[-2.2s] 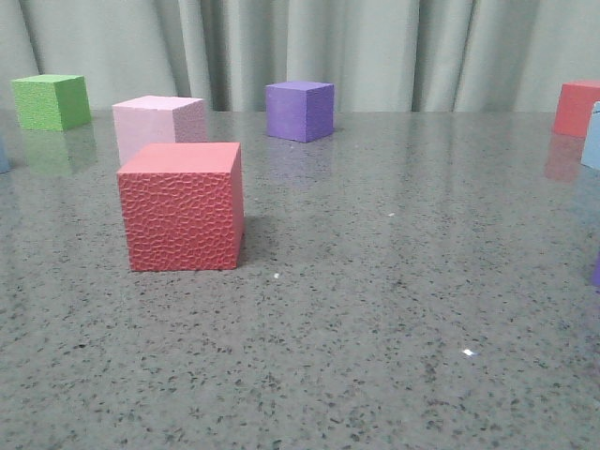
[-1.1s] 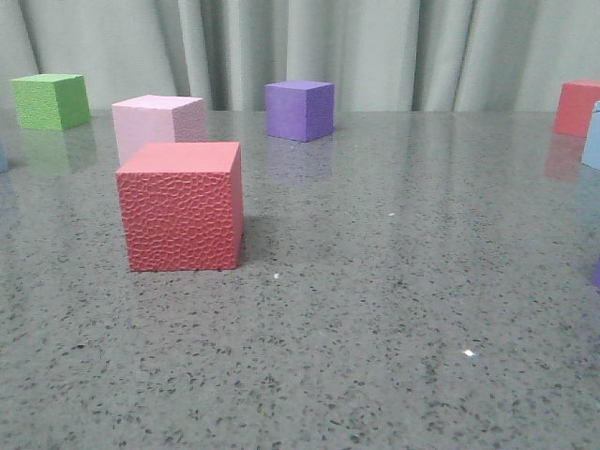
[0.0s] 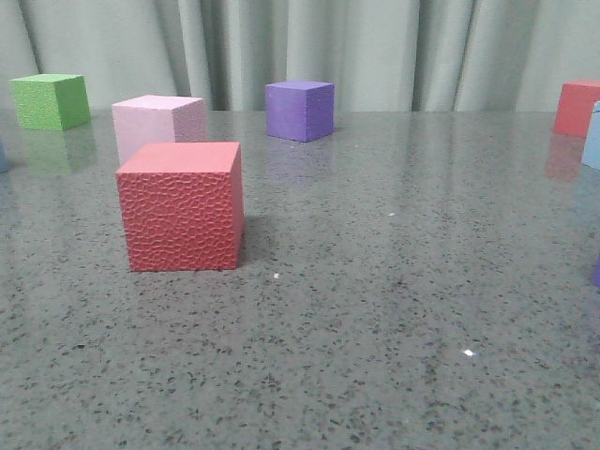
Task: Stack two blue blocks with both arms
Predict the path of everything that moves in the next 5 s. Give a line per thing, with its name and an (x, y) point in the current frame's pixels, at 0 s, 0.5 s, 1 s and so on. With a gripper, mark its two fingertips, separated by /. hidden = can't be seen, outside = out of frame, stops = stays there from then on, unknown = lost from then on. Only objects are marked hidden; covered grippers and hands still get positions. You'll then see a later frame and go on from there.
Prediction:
light blue block: (594, 137) (594, 137) (594, 137) (594, 137) (594, 137) (594, 137) (594, 137) (594, 137) (594, 137) (597, 139) (544, 121)

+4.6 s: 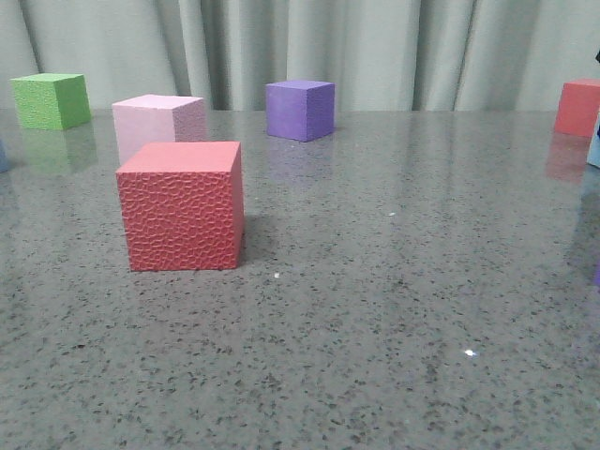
light blue block: (597, 140) (530, 116) (463, 93) (397, 69) (382, 104) (367, 138) (363, 143) stops
robot's right gripper: outside outside (452, 34)/(505, 49) (358, 61)/(410, 76) (334, 115)/(384, 127) (333, 130)/(382, 142) (327, 130)/(388, 144) (329, 74)/(390, 89) outside outside outside

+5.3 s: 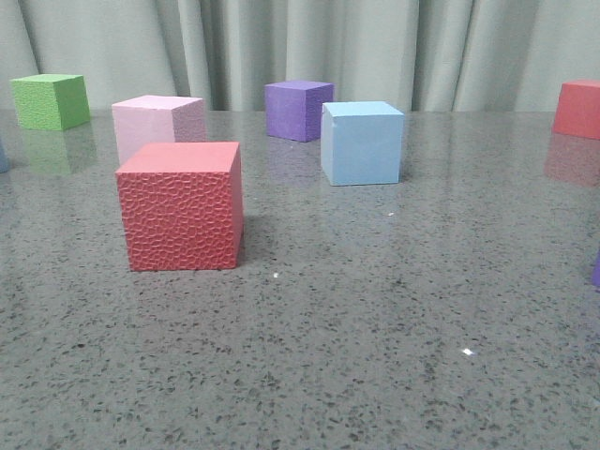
light blue block: (2, 154) (2, 154) (2, 154) (2, 154) (2, 154) (2, 154) (2, 154) (2, 154) (2, 151) (4, 125) (40, 24)

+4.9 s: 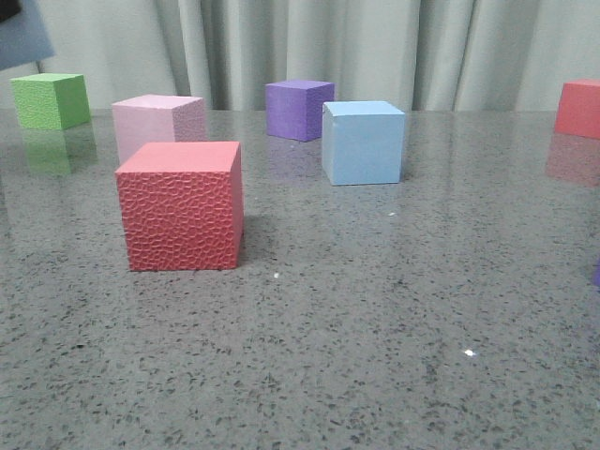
light blue block: (14, 30) (144, 1) (239, 12) (318, 20) (337, 19) (347, 46) (351, 53) (354, 54) stops
robot's left gripper: outside outside outside outside outside outside/(335, 6) outside/(337, 12) stops

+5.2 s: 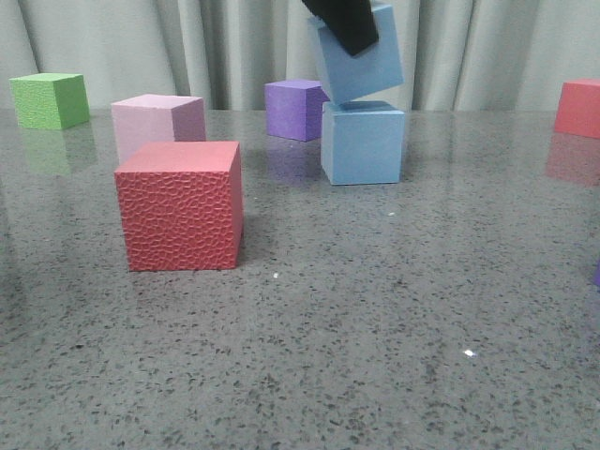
light blue block: (356, 54) (355, 61) (356, 65) (360, 71) stops
robot's left gripper: outside/(341, 12) (326, 7)/(340, 19) (326, 11)/(341, 24) (324, 11)/(344, 30) outside outside outside outside outside outside outside

